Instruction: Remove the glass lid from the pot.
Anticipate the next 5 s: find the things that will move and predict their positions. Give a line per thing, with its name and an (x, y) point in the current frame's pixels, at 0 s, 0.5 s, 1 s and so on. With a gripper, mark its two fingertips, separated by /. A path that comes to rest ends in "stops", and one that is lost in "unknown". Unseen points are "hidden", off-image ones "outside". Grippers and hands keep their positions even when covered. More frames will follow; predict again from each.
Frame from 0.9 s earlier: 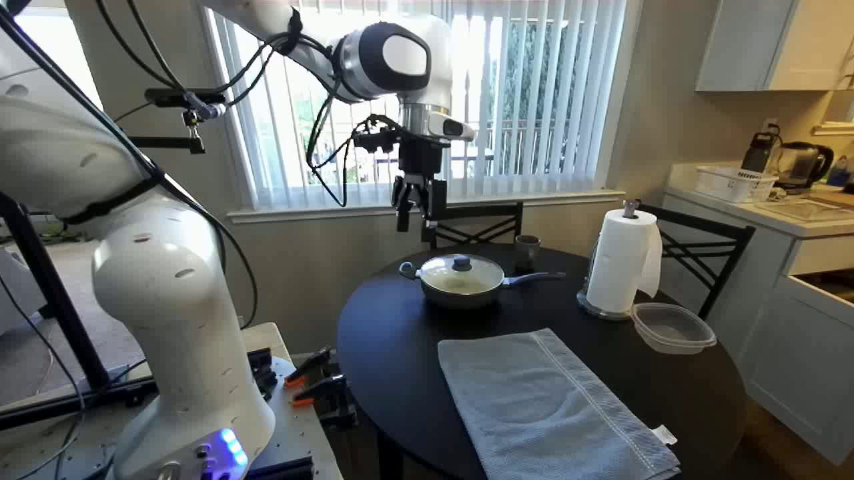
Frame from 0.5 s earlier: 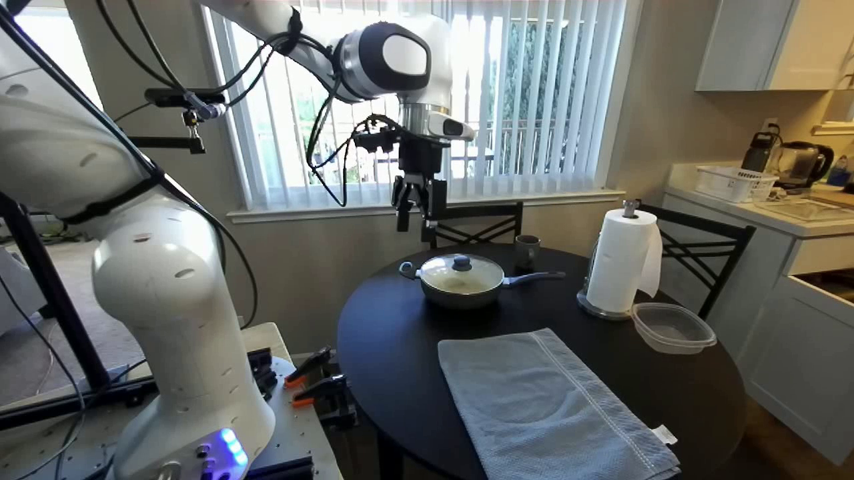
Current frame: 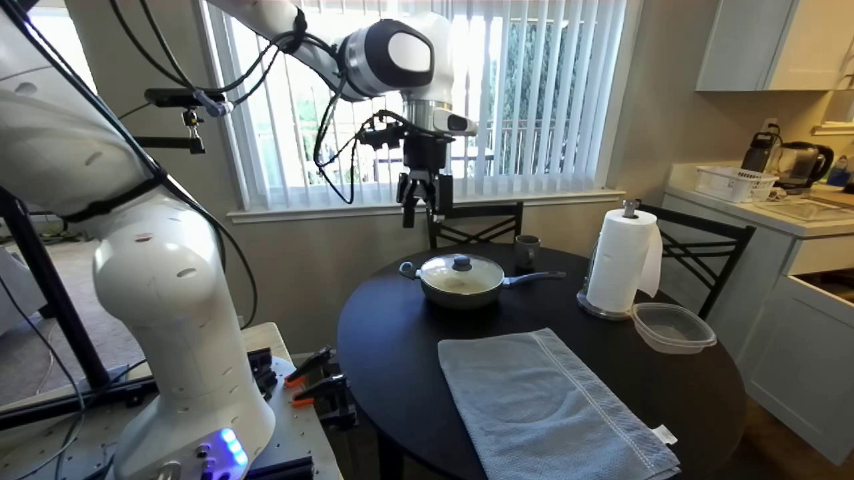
gripper: (434, 236)/(411, 229) (479, 244)/(449, 241) (500, 253)/(471, 254) (489, 257)/(463, 256) (480, 263)/(454, 259) (471, 268)/(445, 262) (469, 264)/(443, 258) (471, 263)/(445, 257) (474, 266)/(449, 260) stops

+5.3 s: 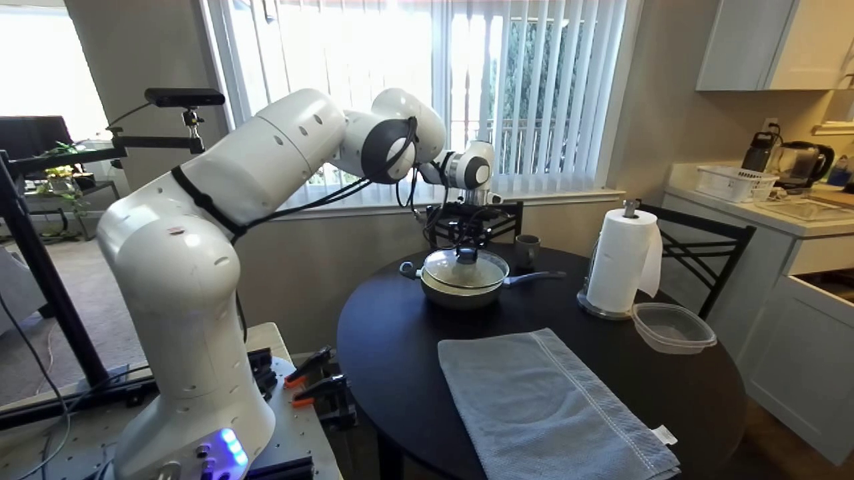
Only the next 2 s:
glass lid with knob: (466, 267) (487, 288) (508, 309) (522, 332) (508, 363)
gripper: (475, 260)/(459, 256) (499, 248)/(483, 245) (532, 274)/(515, 268) (531, 326)/(517, 313) (516, 358)/(503, 343)

